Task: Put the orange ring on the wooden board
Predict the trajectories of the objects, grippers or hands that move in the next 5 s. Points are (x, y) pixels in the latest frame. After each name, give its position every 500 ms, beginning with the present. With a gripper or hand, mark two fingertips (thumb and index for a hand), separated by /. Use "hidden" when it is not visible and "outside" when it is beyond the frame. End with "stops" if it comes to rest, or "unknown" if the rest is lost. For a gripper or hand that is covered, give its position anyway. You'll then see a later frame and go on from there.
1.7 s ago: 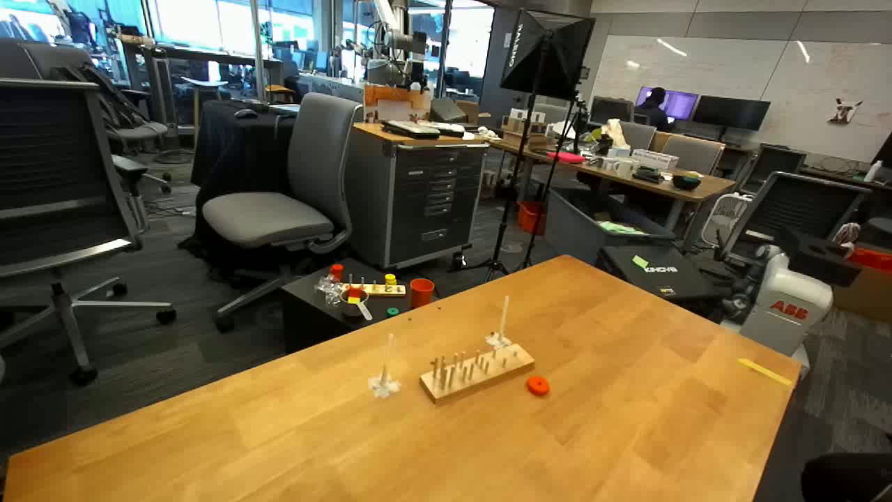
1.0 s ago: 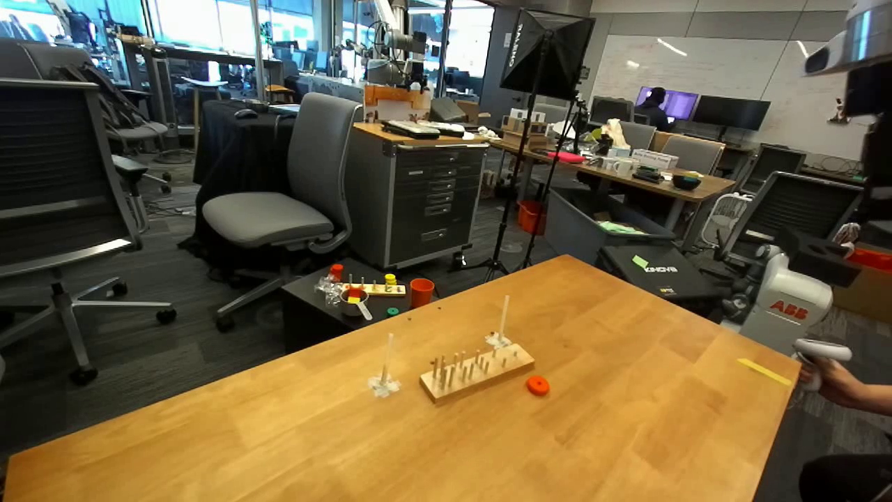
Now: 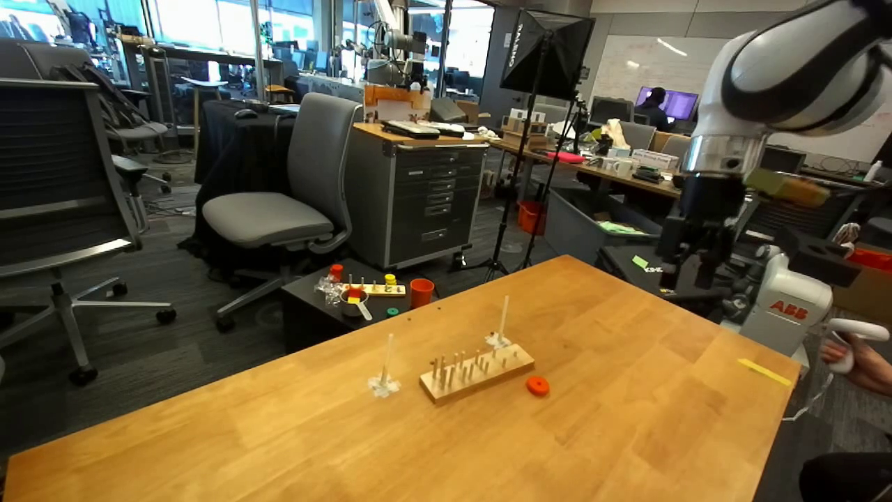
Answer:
orange ring: (537, 385) (537, 385) (537, 385) (537, 385) (537, 385) (537, 385) (537, 385) (542, 383) (545, 371) (536, 355) (518, 347)
operator's hand: (840, 333)/(822, 347) (840, 334)/(823, 340) (839, 335)/(823, 333) (839, 338)/(824, 330) (840, 349)/(825, 339) (842, 347)/(826, 337) (848, 344)/(831, 341) (856, 343)/(837, 351) (852, 318)/(831, 329) (841, 302)/(817, 315) (823, 313)/(799, 324)
gripper: (700, 289)/(668, 290) (609, 362)/(571, 361) (589, 349)/(553, 356) (580, 347)/(545, 360) (574, 368)/(538, 381) (561, 372)/(525, 386) (552, 373)/(516, 386) (547, 377)/(529, 381) (555, 370)/(538, 370) (542, 349)/(525, 349) (520, 339)/(504, 339)

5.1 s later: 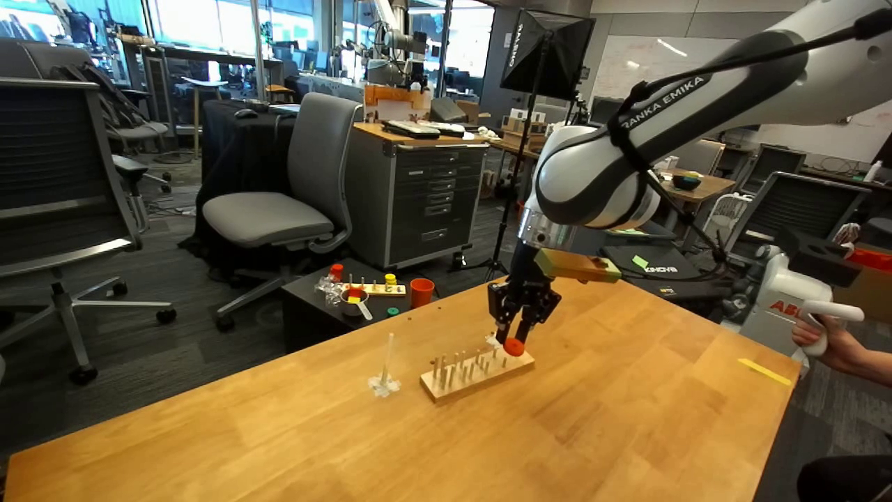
orange ring: (514, 347) (510, 355) (508, 354) (505, 353) (503, 356) stops
operator's hand: (818, 318)/(794, 328) (813, 319)/(789, 330) (811, 320)/(788, 332) (810, 322)/(788, 333) (810, 324)/(788, 335) (812, 323)/(790, 335) (816, 317)/(793, 329) (823, 310)/(800, 323) (835, 304)/(812, 319) stops
gripper: (519, 342)/(502, 342) (516, 351)/(499, 351) (511, 354)/(495, 355) (511, 348)/(494, 349) (510, 351)/(494, 352) (512, 359)/(495, 360) (510, 357)/(494, 358) (509, 352)/(492, 353) stops

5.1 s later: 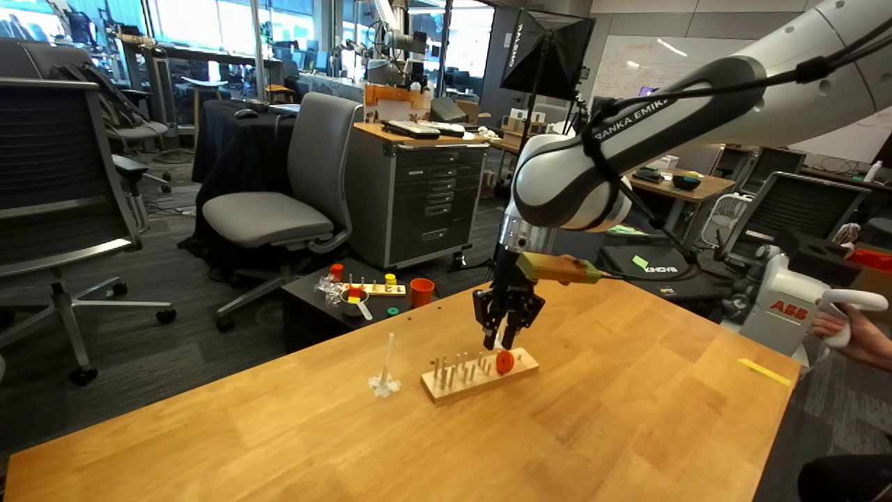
operator's hand: (838, 303)/(814, 318) (838, 308)/(814, 321) (838, 310)/(814, 323) (841, 314)/(817, 328) (841, 315)/(819, 329) (844, 312)/(821, 326) (846, 310)/(824, 323) (849, 310)/(827, 325) (849, 311)/(828, 326) (852, 309)/(831, 325) (858, 307)/(836, 321)

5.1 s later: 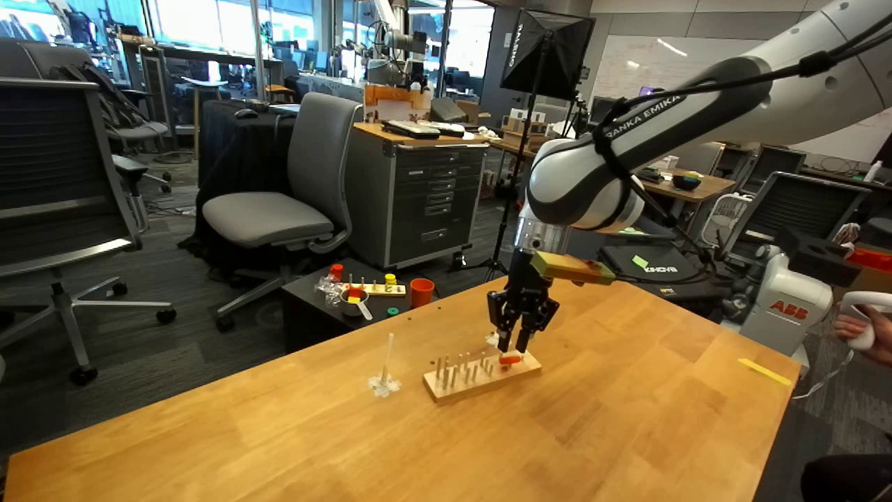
operator's hand: (859, 307)/(836, 321) (851, 308)/(828, 322) (838, 311)/(815, 325) (833, 313)/(810, 328) (835, 314)/(812, 330) (837, 316)/(813, 331) (836, 316)/(813, 331) (832, 314)/(809, 330) (826, 316)/(803, 331) (823, 319)/(800, 334) (820, 324)/(799, 339)

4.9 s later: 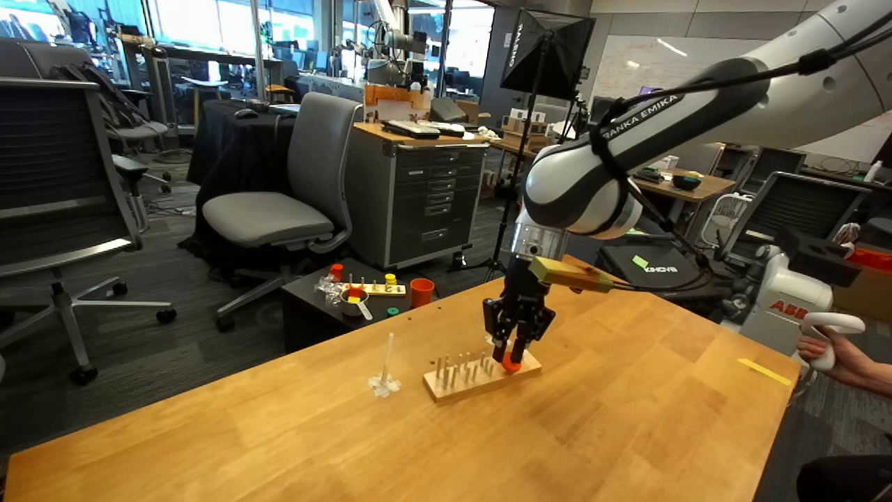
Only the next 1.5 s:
operator's hand: (819, 326)/(799, 342) (823, 311)/(801, 325) (848, 273)/(828, 285) (873, 233)/(857, 243)
gripper: (516, 362)/(499, 361) (518, 365)/(501, 365) (506, 346)/(489, 345) (503, 293)/(487, 294)

